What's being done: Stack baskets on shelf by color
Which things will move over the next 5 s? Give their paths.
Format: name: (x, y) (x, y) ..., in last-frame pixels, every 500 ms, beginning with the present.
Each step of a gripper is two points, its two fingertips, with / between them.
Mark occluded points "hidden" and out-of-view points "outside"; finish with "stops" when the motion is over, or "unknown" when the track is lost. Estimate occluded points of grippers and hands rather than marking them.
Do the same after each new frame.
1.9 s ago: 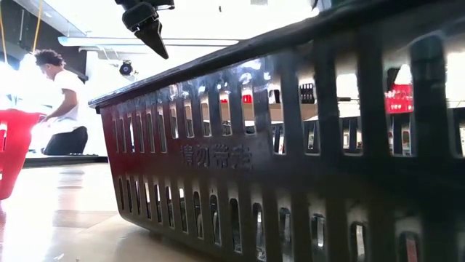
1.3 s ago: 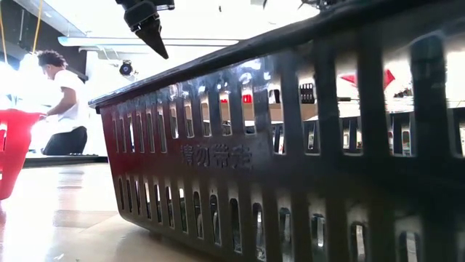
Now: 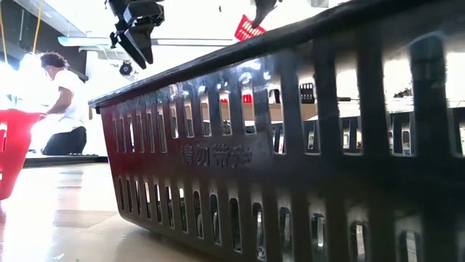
red plastic basket: (252, 33) (238, 49) hidden hidden (246, 88) stops
robot's left gripper: (145, 68)/(151, 64) (146, 68)/(151, 64) (146, 68)/(151, 64) (146, 68)/(151, 64) (146, 68)/(151, 64) (146, 68)/(151, 64) (147, 65)/(149, 58) (147, 52)/(150, 41) (112, 52)/(113, 36) (88, 43)/(89, 24) (95, 43)/(92, 26)
robot's right gripper: (253, 35)/(253, 35) (237, 57)/(237, 57) (241, 69)/(241, 69) (242, 75)/(242, 75) (242, 76)/(242, 76) (236, 70)/(239, 69) (260, 60)/(265, 61) (257, 52)/(261, 53) (257, 31)/(260, 35) outside/(274, 6) outside

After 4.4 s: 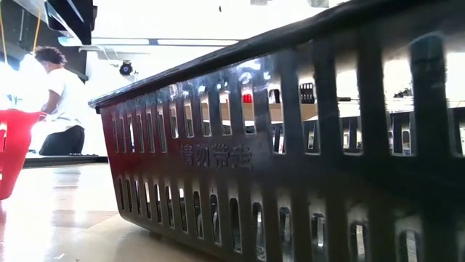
black plastic basket: (309, 142) (309, 142) (309, 142) (309, 142) (315, 142) (324, 142) (334, 142) (345, 89) (273, 31) (275, 16) (276, 1)
robot's left gripper: (90, 44)/(91, 25) (94, 43)/(93, 26) (95, 43)/(89, 26) (95, 43)/(89, 26) (95, 43)/(89, 26) (95, 43)/(89, 26) (96, 43)/(88, 26) (97, 43)/(87, 27) (98, 43)/(85, 27) (99, 43)/(85, 28) (119, 51)/(112, 42)
robot's right gripper: (270, 1)/(270, 11) outside outside outside outside outside outside (378, 112)/(377, 112) (258, 22)/(258, 22) (251, 6)/(251, 6) (268, 5)/(268, 5)

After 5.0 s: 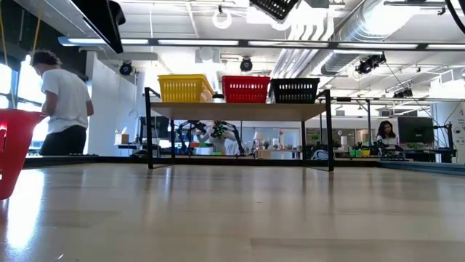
black plastic basket: (276, 0) (290, 42) (295, 58) (292, 67) (293, 74) (293, 75) (294, 77) (294, 81) (294, 88) stops
robot's left gripper: (121, 52)/(115, 43) (136, 65)/(136, 61) (139, 72)/(142, 69) (139, 74)/(144, 72) (139, 74)/(143, 72) (139, 74)/(143, 72) (139, 75)/(143, 71) (137, 75)/(142, 70) (137, 75)/(141, 70) (126, 68)/(129, 57) (68, 52)/(65, 35)
robot's right gripper: (269, 5)/(269, 5) (291, 49)/(291, 49) (294, 63)/(294, 63) (289, 74)/(289, 74) (291, 81)/(291, 81) (291, 81)/(291, 81) (292, 79)/(290, 78) (290, 77)/(290, 78) (291, 77)/(292, 77) (291, 62)/(294, 63) (286, 42)/(289, 45)

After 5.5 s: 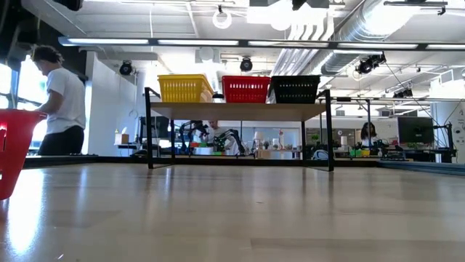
red plastic basket: (4, 153) (4, 153) (4, 153) (34, 144) (73, 132) (158, 102) (210, 87) (219, 88) (233, 78) (240, 65) (260, 41)
robot's left gripper: (1, 57)/outside outside outside outside (59, 123)/(59, 123) (172, 95)/(173, 95) (194, 91)/(194, 91) (205, 87)/(206, 86) (210, 84)/(211, 84) (220, 75)/(221, 75) (236, 58)/(236, 58)
robot's right gripper: (290, 13)/(293, 21) (293, 6)/(296, 14) (294, 6)/(295, 14) (293, 6)/(294, 14) outside/(273, 2) outside outside (221, 30)/(216, 34) (231, 59)/(229, 62) (241, 61)/(240, 62) (262, 68)/(261, 69)

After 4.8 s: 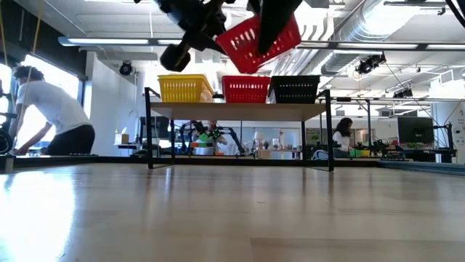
red plastic basket: (259, 41) (262, 42) (272, 32) (282, 21) (292, 10) (268, 10) (248, 43) (244, 61) (244, 67) (244, 73) (244, 75)
robot's left gripper: (236, 58)/(237, 57) (233, 61)/(235, 59) (230, 66)/(240, 52) (248, 46)/(256, 29) (242, 39)/(248, 24) (222, 19)/(228, 7) (197, 37)/(204, 30) (186, 47)/(193, 43) stops
robot's right gripper: (259, 67)/(257, 69) (263, 67)/(262, 67) (276, 63)/(276, 63) (292, 42)/(292, 42) (292, 16)/(292, 16) (258, 5)/(258, 5) (242, 52)/(242, 52) (238, 74)/(238, 74) (240, 79)/(240, 79) (240, 85)/(240, 85) (239, 83)/(240, 84)

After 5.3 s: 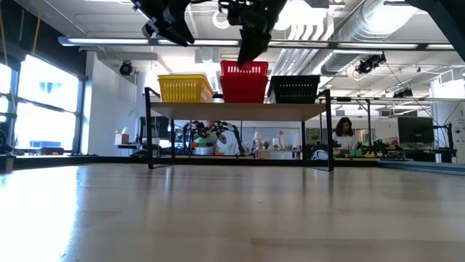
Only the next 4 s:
red plastic basket: (244, 76) (243, 87) stops
robot's left gripper: (187, 45)/(193, 43) (187, 45)/(193, 43) (185, 47)/(191, 45) (182, 53)/(188, 50) (184, 54)/(190, 47) (182, 53)/(189, 45) (184, 49)/(190, 40) stops
robot's right gripper: (239, 74)/(240, 75) (239, 57)/(242, 59) (261, 54)/(263, 57) (299, 49)/(300, 52) (372, 44)/(376, 51) outside outside outside outside

